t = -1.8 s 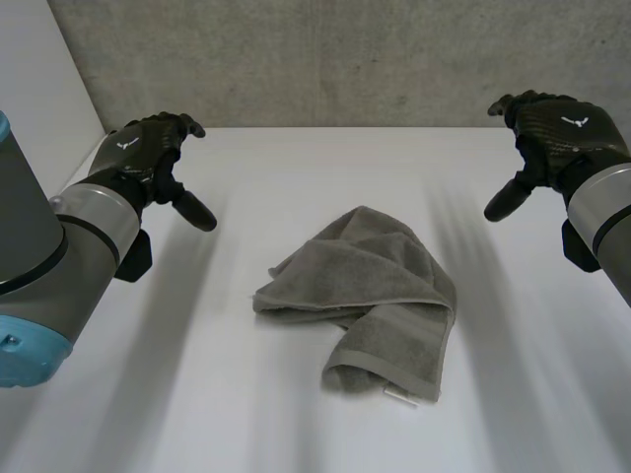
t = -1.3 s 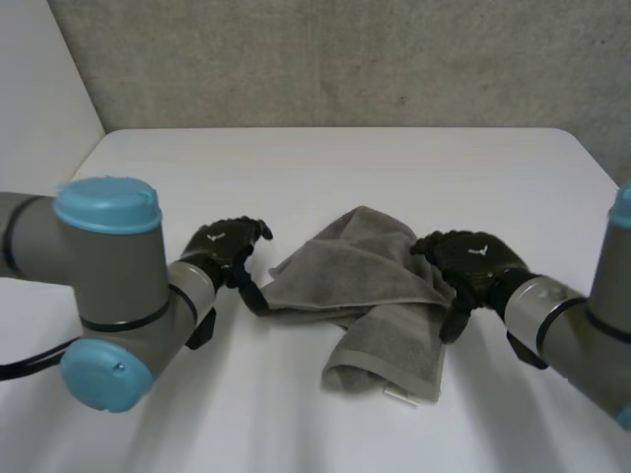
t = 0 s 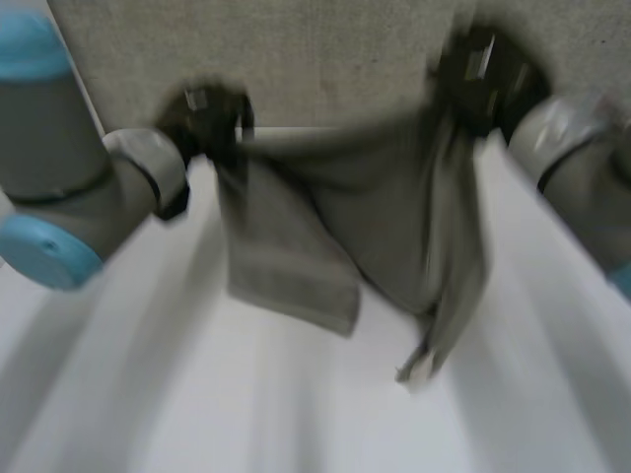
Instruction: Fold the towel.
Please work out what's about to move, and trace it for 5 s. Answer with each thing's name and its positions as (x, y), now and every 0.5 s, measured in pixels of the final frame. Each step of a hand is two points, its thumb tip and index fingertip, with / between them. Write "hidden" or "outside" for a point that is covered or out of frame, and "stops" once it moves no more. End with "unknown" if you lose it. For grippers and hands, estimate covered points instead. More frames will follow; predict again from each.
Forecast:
gray towel: (360, 227) (311, 227) (290, 259) (294, 273) (296, 274) (295, 275) (298, 277) (304, 281) (309, 286) (314, 292) (313, 286)
left robot hand: (237, 163)/(247, 140) (232, 232)/(246, 209) (244, 277)/(258, 245) (224, 264)/(252, 222) (213, 297)/(259, 247) (217, 299)/(250, 273) (202, 305)/(221, 289) (184, 301)/(200, 283) (174, 280)/(189, 262) (165, 258)/(179, 241) (172, 250)/(189, 213)
right robot hand: (449, 123)/(432, 89) (424, 244)/(407, 225) (432, 273)/(413, 249) (459, 306)/(422, 258) (487, 345)/(428, 270) (475, 342)/(431, 289) (480, 319)/(450, 288) (488, 295)/(460, 265) (482, 268)/(457, 242) (476, 242)/(455, 218) (477, 221)/(448, 181)

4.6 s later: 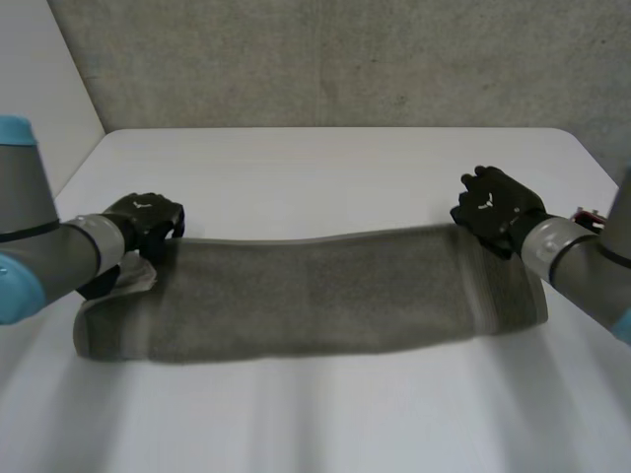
gray towel: (315, 293) (312, 286) (308, 286) (308, 286) (320, 289) (356, 294) (385, 298) (385, 301) (385, 303) (385, 305) (378, 301)
left robot hand: (163, 254)/(176, 236) (174, 249)/(191, 206) (181, 245)/(203, 171) (195, 293)/(220, 206) (191, 290)/(215, 202) (187, 282)/(209, 193) (192, 274)/(212, 185) (230, 272)/(249, 184) (269, 269)/(285, 184) (286, 269)/(300, 183) (270, 264)/(282, 173)
right robot hand: (475, 236)/(455, 214) (479, 221)/(448, 174) (491, 219)/(446, 140) (525, 320)/(485, 273) (532, 288)/(514, 258) (399, 298)/(385, 274) (308, 309)/(297, 287) (387, 324)/(365, 292) (465, 340)/(433, 297) (511, 359)/(473, 306) (471, 348)/(437, 296)

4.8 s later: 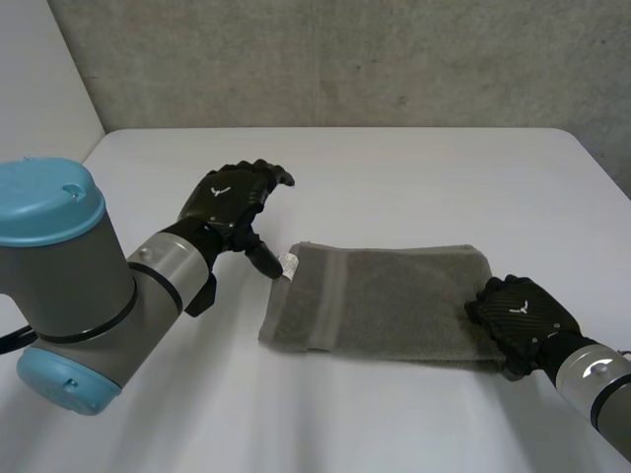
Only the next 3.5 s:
gray towel: (385, 305) (367, 295) (355, 295) (351, 304) (349, 306) (343, 308) stops
left robot hand: (277, 273)/(291, 183) (260, 250)/(269, 157) (244, 233)/(248, 140) (264, 246)/(266, 156) (303, 293)/(304, 211) (290, 326)/(287, 250) (276, 273)/(271, 191) (254, 233)/(247, 151)
right robot hand: (509, 373)/(470, 313) (414, 309)/(386, 270) (338, 283)/(319, 255) (357, 311)/(335, 259) (411, 333)/(380, 247) (381, 333)/(354, 247) (411, 275)/(393, 179) (458, 250)/(452, 158)

